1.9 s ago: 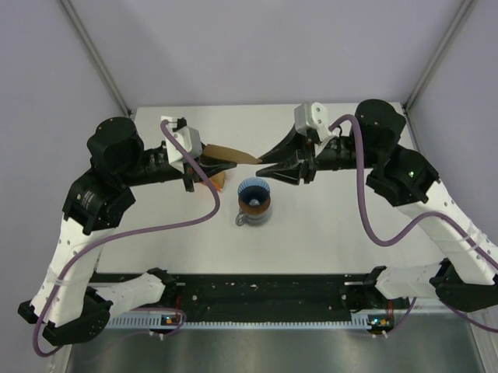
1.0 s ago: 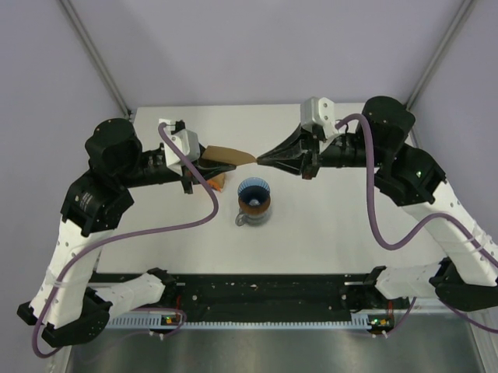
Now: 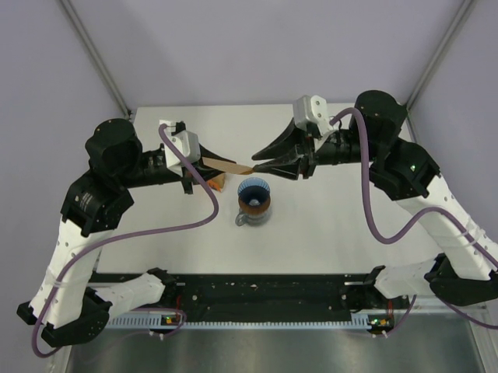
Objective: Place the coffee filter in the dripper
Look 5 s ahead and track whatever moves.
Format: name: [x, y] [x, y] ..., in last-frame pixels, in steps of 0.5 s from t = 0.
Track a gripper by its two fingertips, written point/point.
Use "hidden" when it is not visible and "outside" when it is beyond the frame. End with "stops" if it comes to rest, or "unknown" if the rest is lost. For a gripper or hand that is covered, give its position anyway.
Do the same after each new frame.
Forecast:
brown paper coffee filter: [228, 167] [229, 168] [230, 161] [230, 160] [229, 162] [229, 165] [229, 168] [229, 163] [240, 129] [241, 111] [233, 110]
robot's left gripper: [236, 165]/[236, 165] [236, 165]/[236, 165] [236, 167]/[236, 167] [236, 168]/[236, 168] [236, 168]/[236, 168] [236, 168]/[236, 168] [236, 168]/[236, 168] [236, 168]/[236, 168] [224, 138]/[236, 166] [215, 124]/[233, 141] [228, 117]/[238, 123]
robot's right gripper: [252, 168]/[251, 159] [252, 170]/[252, 160] [257, 166]/[257, 156] [258, 159]/[258, 155] [253, 161]/[253, 156] [252, 165]/[252, 156] [251, 173]/[249, 162] [246, 168]/[246, 163] [243, 146]/[243, 145] [264, 115]/[265, 114] [238, 124]/[238, 124]

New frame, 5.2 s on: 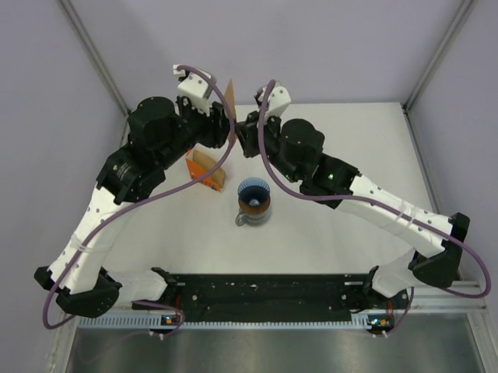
brown paper coffee filter: [230, 111] [227, 118] [220, 127] [219, 126] [220, 122] [221, 120] [224, 122] [225, 125] [224, 130] [230, 133] [245, 137]
robot's left gripper: [219, 112]/[235, 119] [212, 110]/[228, 118] [210, 115]/[220, 120] [218, 121]/[218, 121] [217, 121]/[217, 121] [205, 114]/[205, 114] [212, 117]/[212, 117] [214, 118]/[216, 119] [211, 114]/[211, 114] [216, 122]/[216, 122] [209, 120]/[229, 132]
robot's right gripper: [232, 125]/[233, 124] [224, 128]/[225, 128] [225, 127]/[225, 127] [223, 124]/[229, 121] [220, 122]/[223, 120] [234, 113]/[234, 113] [225, 116]/[238, 108] [228, 114]/[229, 114] [226, 119]/[227, 119] [237, 124]/[238, 124] [255, 123]/[255, 123]

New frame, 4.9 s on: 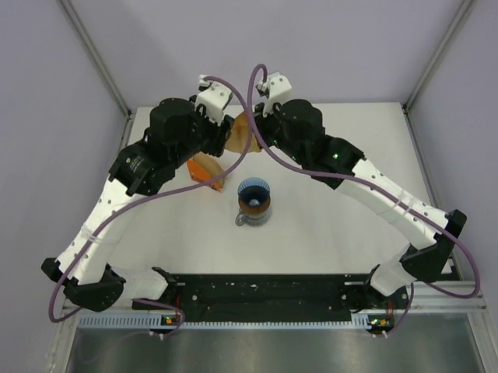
brown paper coffee filter: [244, 134] [254, 155] [251, 174] [251, 180] [257, 185] [256, 186] [256, 189] stops
robot's left gripper: [212, 122]/[229, 133] [204, 134]/[228, 142] [217, 168]/[232, 170] [223, 179]/[235, 179] [226, 179]/[237, 179] [214, 172]/[229, 173] [208, 185]/[222, 183] [211, 187]/[224, 183] [213, 186]/[226, 182] [214, 186]/[227, 182] [220, 188]/[233, 183]
robot's right gripper: [250, 123]/[250, 123] [264, 157]/[264, 157] [261, 177]/[261, 177] [260, 184]/[261, 183] [257, 183]/[266, 177] [253, 174]/[254, 173] [254, 197]/[255, 197] [255, 201]/[255, 200] [255, 196]/[257, 194] [252, 191]/[253, 190] [252, 197]/[252, 196]

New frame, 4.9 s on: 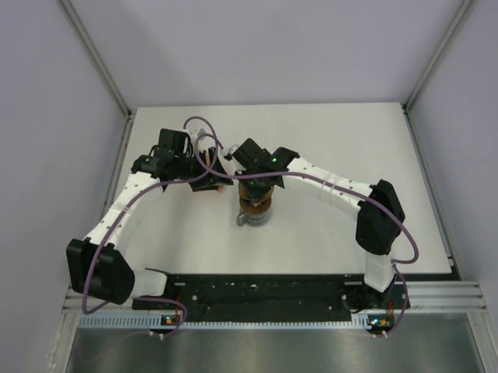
robot's left gripper: [219, 188]/[233, 183] [225, 192]/[238, 188] [234, 192]/[239, 191] [238, 192]/[242, 191] stops
robot's right gripper: [252, 197]/[252, 197] [252, 198]/[252, 198] [254, 196]/[254, 196] [250, 190]/[250, 189] [250, 203]/[256, 191] [249, 211]/[249, 194] [254, 211]/[254, 208] [254, 211]/[254, 209] [251, 211]/[252, 200] [251, 190]/[258, 178] [260, 173]/[274, 166]

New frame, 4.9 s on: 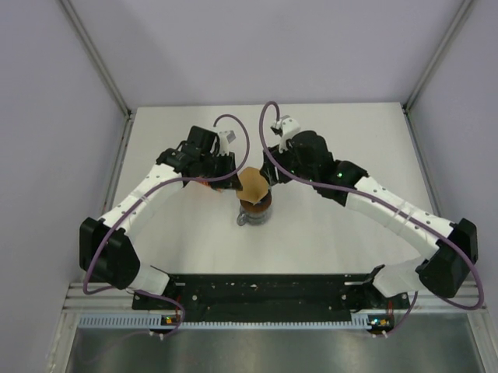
robot's left gripper: [239, 189]/[242, 189] [239, 188]/[242, 188] [237, 191]/[241, 191] [236, 190]/[241, 190] [235, 187]/[241, 188] [234, 187]/[241, 189] [232, 178]/[242, 179] [233, 180]/[243, 182] [233, 181]/[242, 182] [230, 177]/[241, 178] [223, 180]/[234, 177]
robot's right gripper: [261, 171]/[275, 164] [262, 184]/[275, 178] [262, 189]/[275, 183] [259, 191]/[271, 184] [258, 190]/[267, 184] [256, 191]/[265, 185] [255, 192]/[265, 185] [253, 188]/[264, 180] [254, 180]/[267, 170] [257, 168]/[258, 167] [251, 194]/[251, 194]

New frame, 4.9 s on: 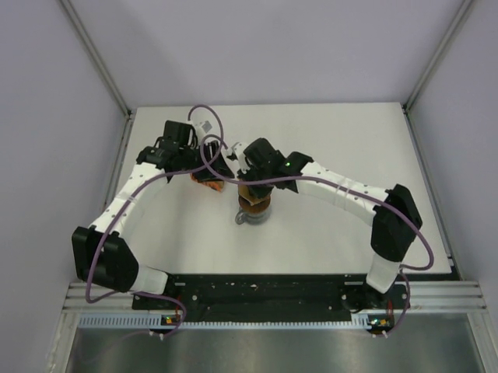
robot's left gripper: [224, 179]/[234, 176] [224, 186]/[233, 181] [229, 189]/[237, 184] [231, 189]/[236, 186] [231, 189]/[236, 187] [231, 189]/[236, 186] [230, 189]/[237, 186] [227, 184]/[239, 180] [212, 164]/[227, 160] [133, 156]/[159, 147] [132, 198]/[156, 188]
robot's right gripper: [251, 194]/[251, 194] [251, 197]/[252, 197] [249, 195]/[249, 195] [249, 193]/[249, 193] [249, 188]/[249, 187] [251, 181]/[251, 181] [262, 161]/[263, 161] [269, 156]/[269, 156] [299, 152]/[306, 149] [344, 159]/[373, 162] [344, 171]/[371, 174]

